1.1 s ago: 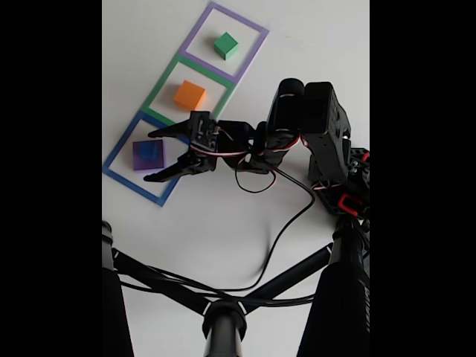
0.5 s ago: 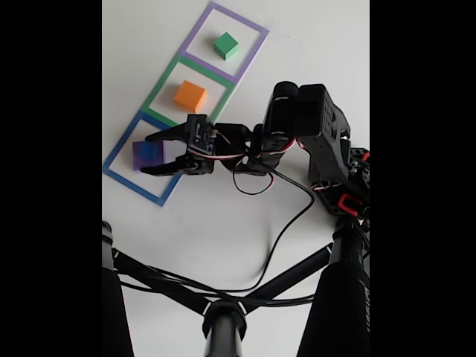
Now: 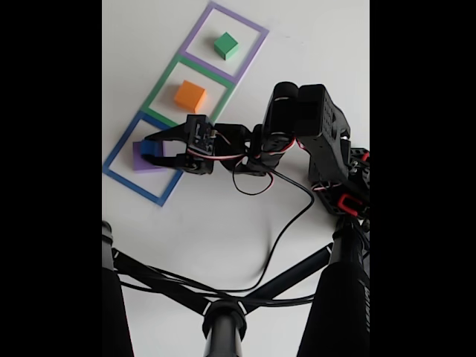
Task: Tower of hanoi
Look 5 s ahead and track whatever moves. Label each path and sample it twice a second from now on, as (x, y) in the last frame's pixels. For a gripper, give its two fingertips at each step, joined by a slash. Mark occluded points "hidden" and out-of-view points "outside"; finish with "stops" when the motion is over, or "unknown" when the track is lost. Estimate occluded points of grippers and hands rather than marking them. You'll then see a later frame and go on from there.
small blue cube: (149, 148) (139, 133) (148, 91) (196, 56) (236, 28) (242, 30) (247, 33) (247, 35) (237, 36) (228, 37) (225, 37)
black robot gripper: (145, 138)/(141, 155) (135, 123)/(131, 142) (144, 83)/(138, 100) (192, 46)/(184, 66) (233, 18)/(222, 38) (240, 21)/(229, 37) (248, 24)/(236, 37) (249, 26)/(236, 37) (240, 27)/(227, 38) (231, 28)/(217, 39) (229, 28)/(215, 39)

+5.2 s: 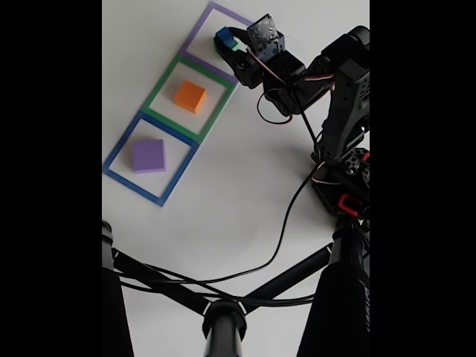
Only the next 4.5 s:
black robot gripper: (228, 28)/(214, 39) (227, 28)/(213, 39) (230, 28)/(209, 45) outside outside outside (219, 56)/(196, 92) (213, 64)/(189, 105) (208, 73)/(184, 115) (204, 76)/(181, 117)

